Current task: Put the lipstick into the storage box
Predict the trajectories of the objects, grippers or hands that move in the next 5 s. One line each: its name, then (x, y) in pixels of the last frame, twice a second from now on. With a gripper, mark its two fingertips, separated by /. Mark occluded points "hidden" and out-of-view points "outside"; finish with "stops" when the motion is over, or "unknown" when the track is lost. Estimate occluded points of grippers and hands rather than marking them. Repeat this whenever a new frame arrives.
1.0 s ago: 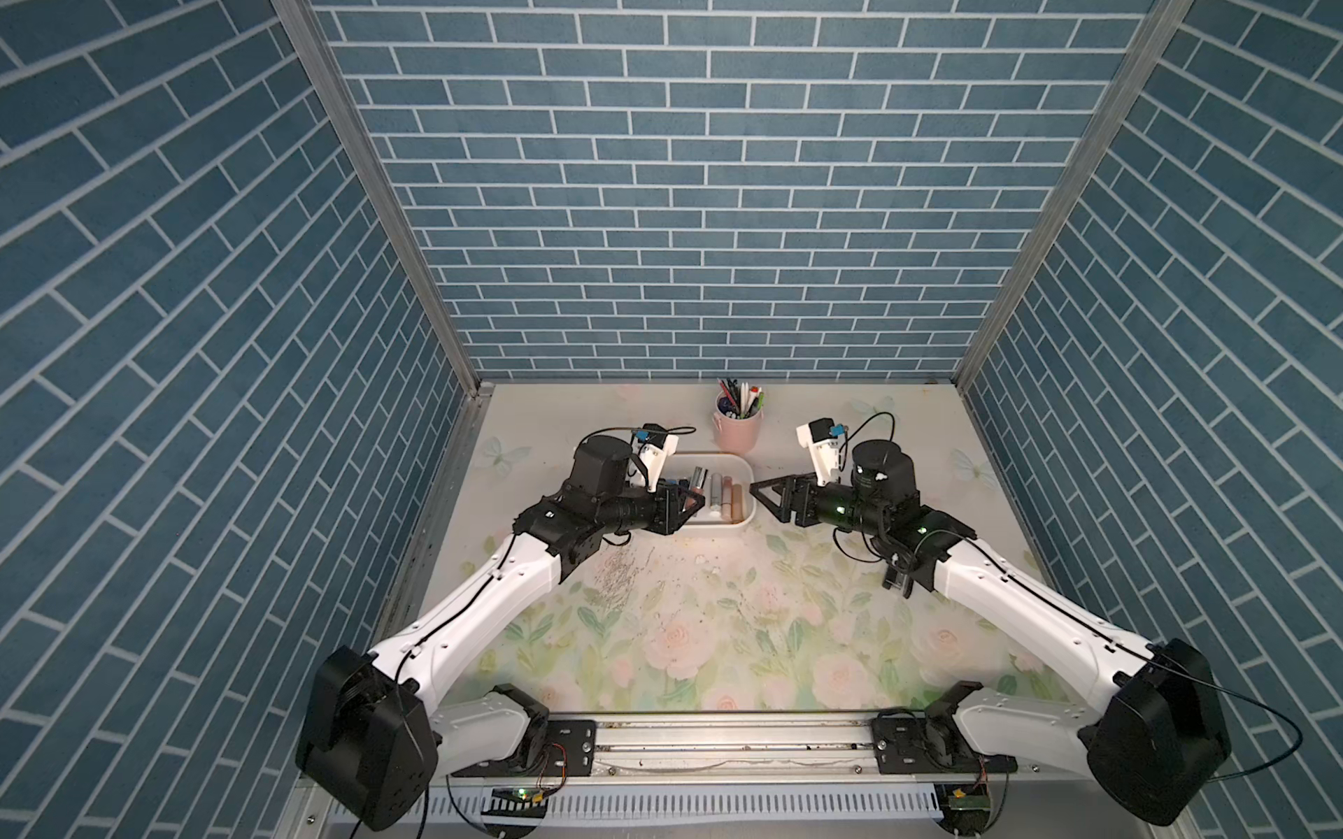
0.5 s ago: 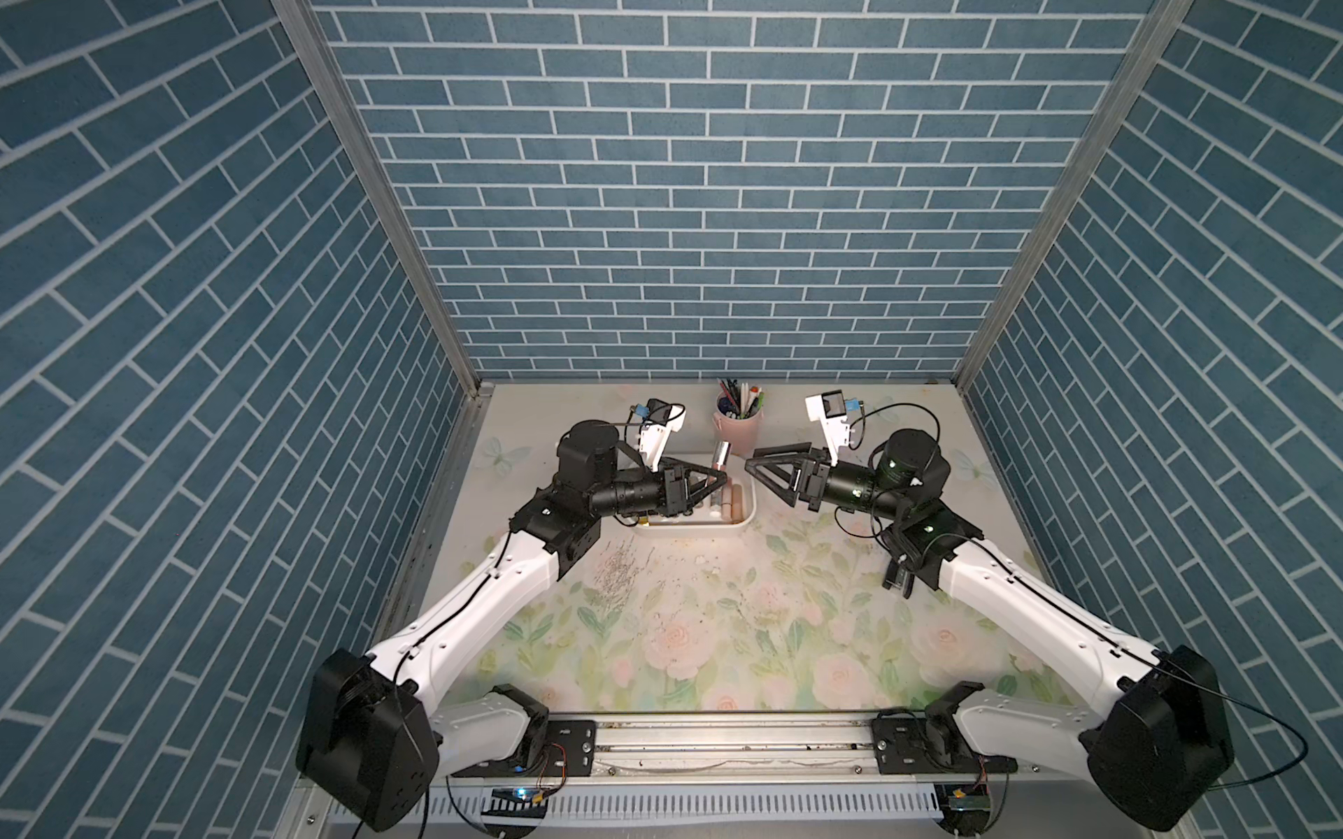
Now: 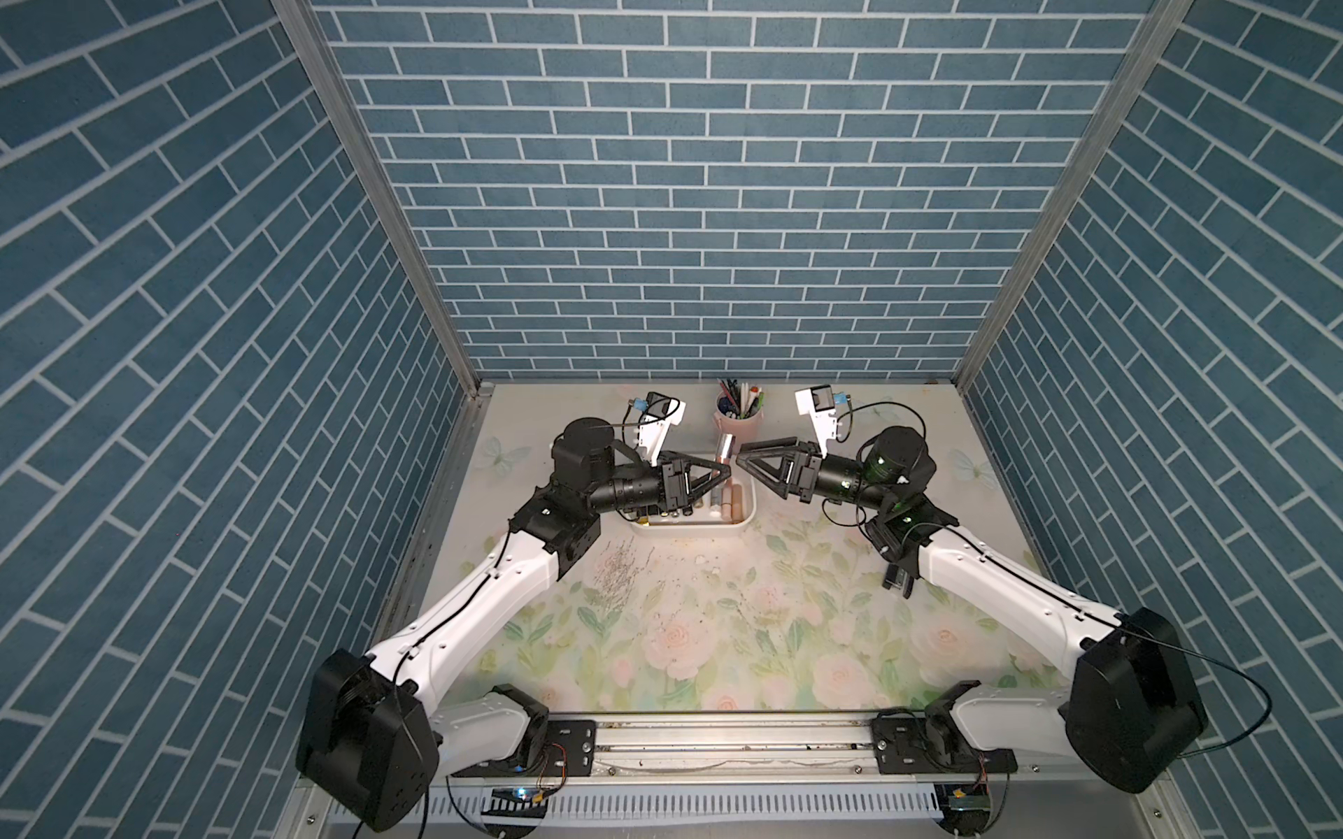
pink lipstick with silver cap: (722, 457) (724, 459) (722, 459) (719, 460) (718, 463) (718, 469) (715, 474) (710, 481) stops
robot's left gripper: (723, 468)/(728, 470) (724, 471)/(729, 473) (723, 471)/(728, 474) (716, 473)/(733, 481) (698, 479)/(722, 492) (630, 483)/(673, 486) (594, 512)/(642, 511) (590, 525)/(639, 523) stops
robot's right gripper: (738, 457)/(741, 450) (724, 457)/(725, 451) (717, 454)/(717, 452) (716, 455)/(716, 453) (716, 450)/(718, 449) (715, 451)/(723, 452) (711, 464)/(720, 465) (705, 472)/(715, 473) stops

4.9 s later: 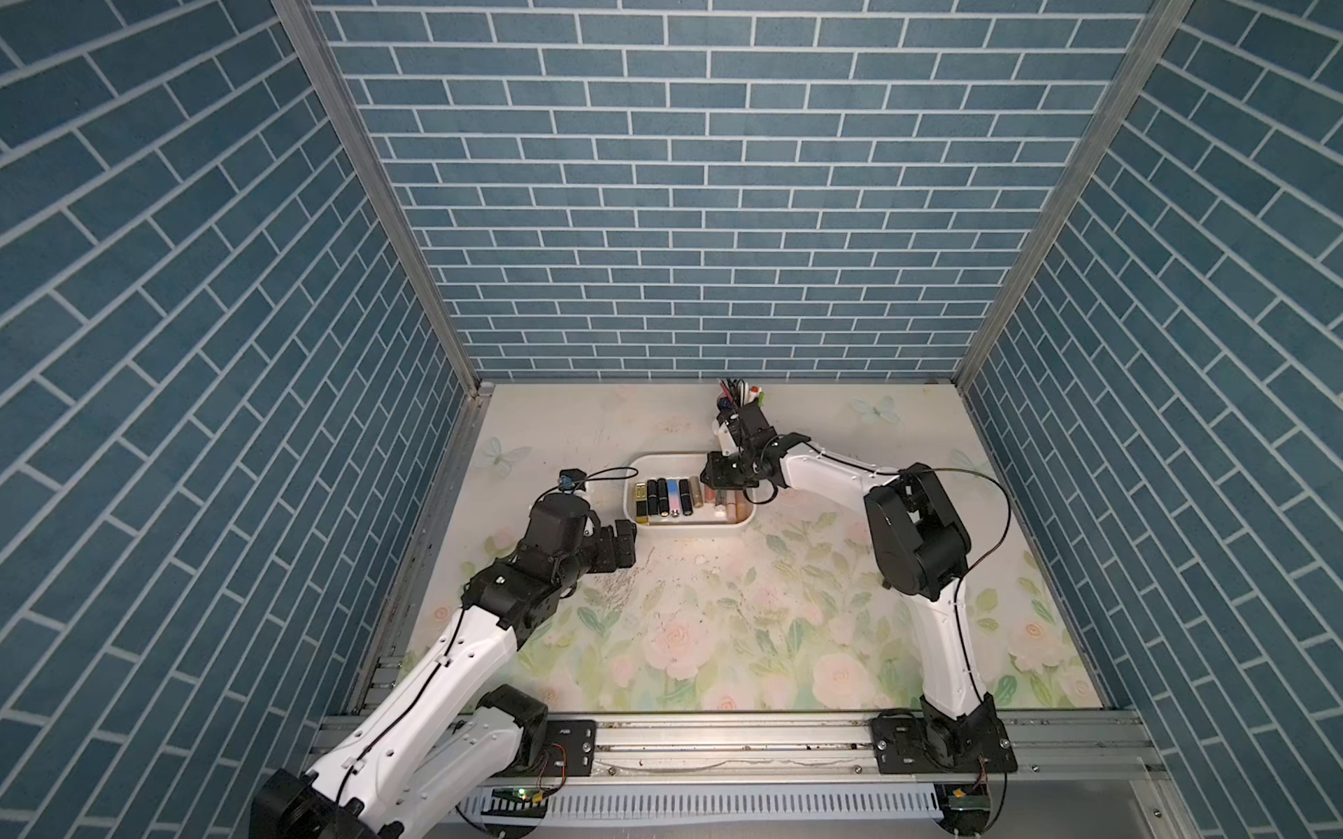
robot's left gripper: (584, 532)/(635, 529) (584, 532)/(635, 529) (584, 532)/(635, 529) (583, 531)/(635, 528) (589, 512)/(642, 509) (559, 473)/(616, 463) (493, 483)/(554, 463) (467, 509)/(521, 484) (487, 505)/(538, 485) (506, 507)/(559, 493) (499, 503)/(552, 489)
robot's right gripper: (701, 478)/(710, 478) (700, 481)/(710, 481) (698, 481)/(712, 481) (696, 464)/(713, 464) (701, 445)/(720, 443) (781, 457)/(811, 443) (852, 458)/(897, 452) (892, 486)/(934, 488) (891, 489)/(933, 491) (888, 503)/(931, 504) (886, 486)/(940, 486)

